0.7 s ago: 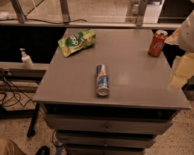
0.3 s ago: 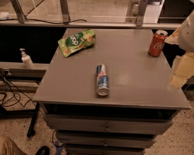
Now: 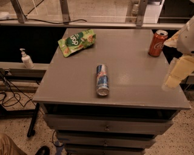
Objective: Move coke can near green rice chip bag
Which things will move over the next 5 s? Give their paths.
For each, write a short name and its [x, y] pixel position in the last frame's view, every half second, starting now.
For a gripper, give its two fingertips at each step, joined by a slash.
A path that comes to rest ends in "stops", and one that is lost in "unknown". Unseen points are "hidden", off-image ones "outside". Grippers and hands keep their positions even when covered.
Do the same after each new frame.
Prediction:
red coke can: [158, 44] [158, 44] [158, 44] [158, 44] [158, 44] [158, 44] [158, 44] [155, 43] [152, 41] [149, 39] [141, 35]
robot gripper: [165, 88]/[165, 43] [160, 84]/[167, 46] [158, 76]/[169, 45] [157, 68]/[173, 41] [156, 59]/[176, 36] [154, 52]/[172, 35] [149, 47]/[162, 35] [148, 44]/[156, 36] [145, 42]/[151, 35] [142, 40]/[148, 33] [134, 36]/[140, 30]

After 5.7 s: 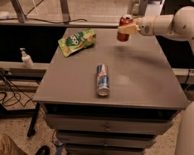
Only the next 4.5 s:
red coke can: [125, 28] [115, 31] [106, 33] [102, 35] [98, 37] [95, 38] stops
robot gripper: [119, 29]/[125, 23] [110, 32]/[115, 25] [101, 35]/[105, 28] [97, 37]/[101, 29] [92, 39]/[97, 31] [90, 40]/[94, 33] [89, 40]/[94, 33] [89, 44]/[95, 31] [92, 44]/[101, 29] [98, 43]/[110, 27]

